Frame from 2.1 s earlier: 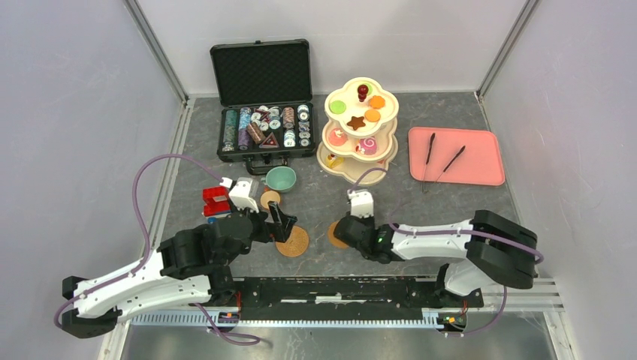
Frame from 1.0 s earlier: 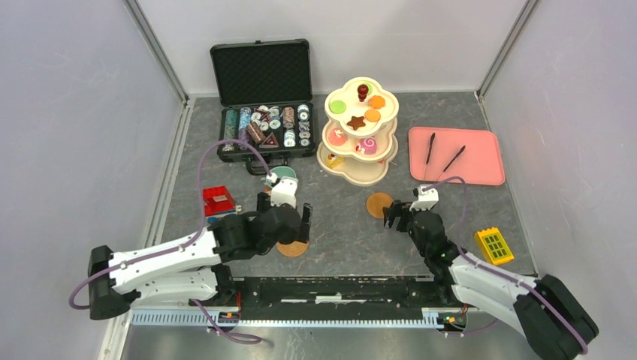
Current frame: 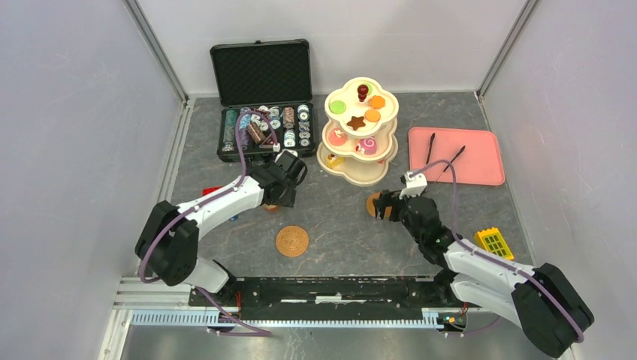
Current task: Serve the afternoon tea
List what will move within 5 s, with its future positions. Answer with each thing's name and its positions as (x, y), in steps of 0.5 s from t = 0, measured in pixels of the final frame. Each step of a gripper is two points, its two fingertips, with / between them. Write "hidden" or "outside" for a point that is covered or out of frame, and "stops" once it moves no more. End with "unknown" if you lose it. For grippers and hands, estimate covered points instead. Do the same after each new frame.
small brown cup: (271, 200) (271, 200) (291, 205) (341, 198) hidden hidden hidden hidden hidden hidden (383, 202)
robot's left gripper: (272, 200)/(286, 202) (278, 202)/(283, 203) (286, 210)/(286, 210) (353, 198)/(353, 198) (386, 206)/(386, 206) (388, 207)/(388, 207) (387, 206)/(387, 206) (388, 201)/(392, 205) (372, 203)/(386, 217) (302, 234)/(303, 235) (295, 233)/(295, 233)
robot's right gripper: (374, 199)/(397, 195) (382, 156)/(412, 152) (420, 133)/(451, 136) (435, 151)/(466, 154) (442, 154)/(474, 158) stops

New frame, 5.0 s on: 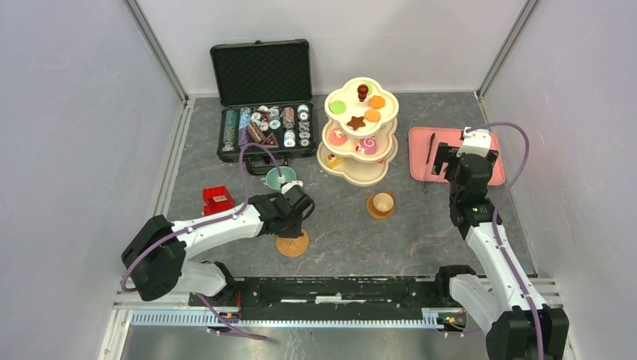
round wooden coaster: (293, 241) (303, 234) (324, 221) (338, 211) (346, 207) stops
mint green cup: (281, 179) (281, 179) (281, 179) (281, 179) (281, 179) (281, 179) (281, 179) (281, 179) (280, 179) (292, 186) (326, 201)
robot's left gripper: (295, 234)/(295, 234) (297, 236)/(297, 236) (330, 213)/(330, 213) (343, 205)/(343, 205) (351, 200)/(351, 200) (336, 194)/(347, 195) (285, 177)/(306, 194) (279, 180)/(293, 192) (282, 188)/(282, 189) (311, 176)/(311, 176) (339, 198)/(339, 198)

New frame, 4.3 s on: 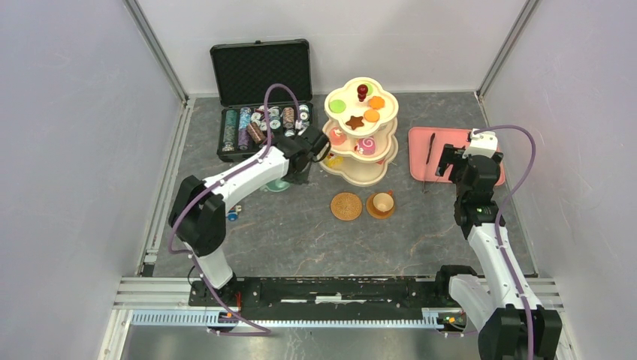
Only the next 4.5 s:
mint green cup: (278, 179) (320, 199) (337, 206) (346, 205) (346, 204) (344, 203) (348, 200) stops
robot's left gripper: (292, 182)/(292, 182) (334, 193)/(334, 193) (349, 198)/(349, 198) (358, 196)/(358, 196) (356, 196)/(356, 195) (353, 196)/(355, 194) (343, 199)/(359, 188) (323, 186)/(351, 173) (271, 156)/(297, 164) (212, 146)/(240, 158)
robot's right gripper: (446, 157)/(478, 162) (446, 157)/(477, 162) (447, 157)/(478, 162) (447, 158)/(478, 163) (447, 158)/(478, 164) (447, 159)/(478, 164) (445, 159)/(476, 164) (441, 151)/(474, 150) (449, 152)/(488, 146) (470, 163)/(517, 157)

